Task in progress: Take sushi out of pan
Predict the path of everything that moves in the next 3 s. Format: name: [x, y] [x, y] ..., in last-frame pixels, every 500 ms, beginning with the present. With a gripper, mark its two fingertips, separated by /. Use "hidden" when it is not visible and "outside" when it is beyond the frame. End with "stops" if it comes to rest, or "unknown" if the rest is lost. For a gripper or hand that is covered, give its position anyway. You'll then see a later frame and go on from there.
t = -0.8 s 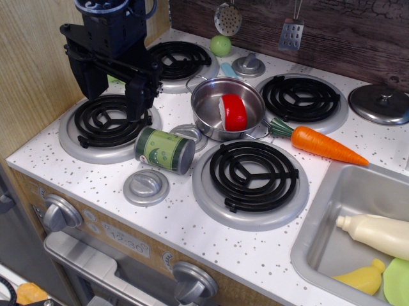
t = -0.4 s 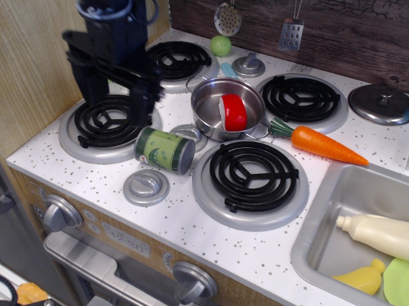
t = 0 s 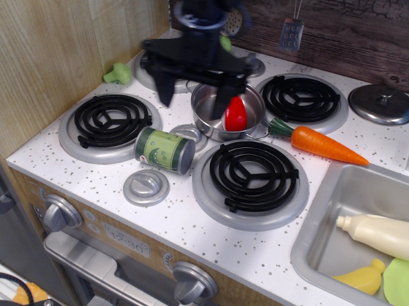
red and white sushi: [233, 113] [233, 113] [233, 113] [228, 113] [221, 114] [205, 102] [183, 81]
small steel pan: [228, 109] [228, 109] [228, 109] [228, 109] [227, 109] [222, 111] [215, 113]
black robot gripper: [166, 105]/[217, 117] [188, 101]/[235, 111] [210, 97]/[252, 105] [209, 100]/[250, 106] [201, 107]/[236, 111] [190, 97]/[220, 102] [171, 73]/[199, 82]

